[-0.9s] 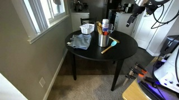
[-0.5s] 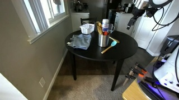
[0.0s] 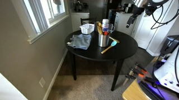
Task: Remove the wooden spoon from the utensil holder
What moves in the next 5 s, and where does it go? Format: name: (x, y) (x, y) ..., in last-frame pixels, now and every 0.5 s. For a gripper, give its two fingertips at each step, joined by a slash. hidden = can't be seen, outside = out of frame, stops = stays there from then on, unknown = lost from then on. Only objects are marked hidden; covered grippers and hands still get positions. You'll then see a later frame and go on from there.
wooden spoon: (102, 33) (102, 33) (102, 33) (102, 33) (102, 33) (102, 33) (102, 33) (101, 33) (101, 32) (101, 30) (101, 27)
gripper: (132, 24)/(127, 28) (129, 25)/(125, 28) (125, 24)/(120, 26) (117, 22)/(113, 24) (108, 20)/(104, 22) (104, 22)/(100, 24) (105, 23)/(101, 25) (104, 24)/(101, 25) (103, 25)/(102, 25) (102, 25)/(102, 25) (101, 22)/(101, 22)

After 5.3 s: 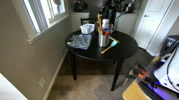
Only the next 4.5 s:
wooden spoon: (100, 25) (112, 18) (123, 11) (123, 16) (123, 21) (121, 26) (118, 31) (119, 35) (117, 39) (114, 42)
gripper: (101, 18)/(101, 18) (108, 9)/(107, 9) outside (138, 2)/(138, 2) (126, 13)/(126, 13) (121, 18)/(121, 18) (118, 23)/(118, 23) (118, 26)/(118, 26) (119, 26)/(116, 26) (120, 25)/(115, 25)

